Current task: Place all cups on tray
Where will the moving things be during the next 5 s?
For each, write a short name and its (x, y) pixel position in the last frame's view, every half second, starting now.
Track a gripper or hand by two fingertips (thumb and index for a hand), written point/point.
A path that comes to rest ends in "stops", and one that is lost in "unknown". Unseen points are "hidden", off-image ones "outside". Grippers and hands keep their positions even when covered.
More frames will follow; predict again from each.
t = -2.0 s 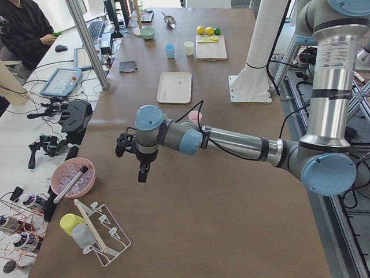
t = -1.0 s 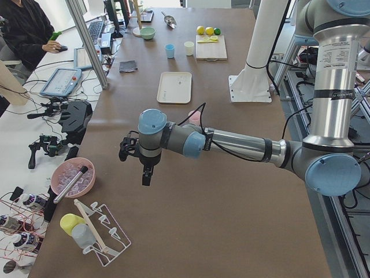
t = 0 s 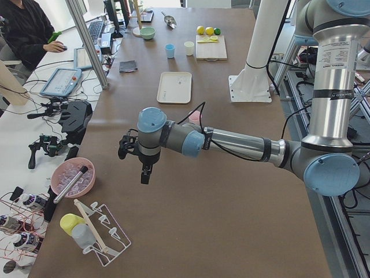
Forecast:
black computer mouse: (61, 48) (54, 56) (53, 58) stops
person's hand: (60, 45)/(65, 48) (54, 52)/(57, 56) (53, 53)/(54, 58) (54, 52)/(52, 58) outside outside outside outside outside outside outside
robot's left gripper: (146, 182)/(150, 163) (145, 181)/(149, 162) (145, 185)/(149, 166) (144, 183)/(149, 164) (142, 176)/(148, 158) (146, 166)/(152, 148) (151, 141)/(155, 124) (165, 128)/(168, 113) (185, 125)/(187, 112) (192, 126)/(194, 114) (193, 124)/(193, 121)
robot's right gripper: (183, 7)/(183, 2) (183, 8)/(183, 3) (182, 7)/(182, 3) (182, 8)/(182, 3) (179, 7)/(179, 2) (179, 7)/(179, 3) (179, 10)/(179, 6) (178, 16)/(178, 12) (177, 22)/(178, 19) (175, 25)/(176, 21) (175, 27)/(176, 23)

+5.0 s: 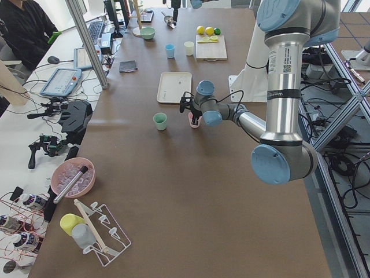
pink cup: (195, 119) (191, 107) (186, 94) (183, 84) (182, 86) (182, 87) (181, 90) (181, 92) (181, 92) hidden hidden
pale yellow cup: (189, 48) hidden hidden hidden hidden hidden hidden (188, 48) (185, 47) (183, 52) (181, 60)
robot's left gripper: (193, 124)/(193, 121) (192, 115)/(192, 115) (184, 94)/(184, 94) (182, 88)/(182, 88) (179, 89)/(179, 89) (182, 91)/(182, 91) (181, 94)/(181, 94) (181, 96)/(181, 95) (181, 98)/(181, 92) (177, 96)/(178, 86) (162, 108)/(166, 97)
robot's right gripper: (175, 27)/(176, 23) (177, 31)/(177, 27) (180, 37)/(180, 33) (186, 43)/(186, 38) (190, 45)/(189, 40) (190, 45)/(189, 40) (190, 46)/(189, 41) (189, 47)/(189, 45) (185, 44)/(185, 44) (179, 41)/(179, 41) (177, 53)/(177, 53)

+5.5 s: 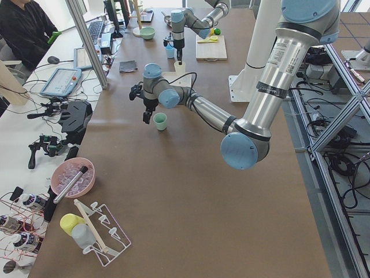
green cup: (160, 121) (160, 121) (160, 121) (160, 121) (160, 121) (158, 109) (157, 98) (157, 88) (162, 86) (165, 87) (168, 89)
blue cup: (170, 51) (170, 51) (170, 51) (170, 51) (170, 51) (170, 51) (170, 51) (170, 51) (170, 51) hidden (165, 42)
robot's left gripper: (147, 124)/(153, 112) (143, 131)/(149, 119) (145, 128)/(151, 116) (154, 130)/(158, 118) (158, 129)/(160, 124) (155, 117)/(155, 116) (153, 99)/(153, 99) (155, 93)/(155, 93) (161, 91)/(161, 91) (164, 92)/(164, 92) (169, 94)/(169, 94)
robot's right gripper: (180, 66)/(180, 66) (183, 69)/(183, 69) (180, 68)/(181, 66) (172, 59)/(174, 54) (164, 45)/(167, 40) (163, 34)/(165, 28) (166, 35)/(167, 30) (169, 46)/(171, 41) (171, 51)/(172, 46) (170, 49)/(170, 48) (167, 42)/(167, 42)

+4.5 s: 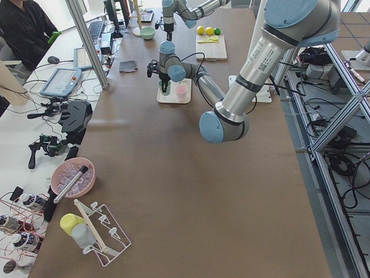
blue cup: hidden (165, 42) hidden hidden hidden hidden hidden (169, 73) stops
robot's left gripper: (164, 93)/(164, 92) (169, 95)/(169, 94) (167, 95)/(167, 94) (162, 96)/(164, 90) (149, 100)/(154, 89) (139, 106)/(145, 95) (136, 108)/(142, 97) (132, 111)/(138, 100) (125, 129)/(135, 117) (126, 155)/(136, 141) (127, 178)/(137, 161)
robot's right gripper: (170, 48)/(170, 47) (166, 41)/(166, 41) (165, 41)/(165, 41) (169, 52)/(169, 52) (171, 63)/(171, 63) (170, 71)/(170, 71) (163, 67)/(165, 64) (155, 50)/(158, 45) (157, 33)/(160, 29) (165, 22)/(167, 17) (177, 8)/(177, 4)

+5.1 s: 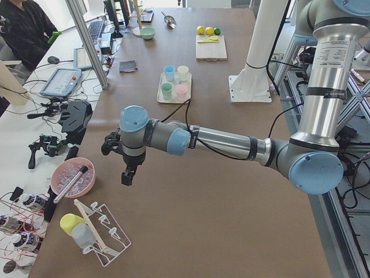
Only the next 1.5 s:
robot's left gripper: (129, 183)/(139, 165) (139, 193)/(145, 174) stops

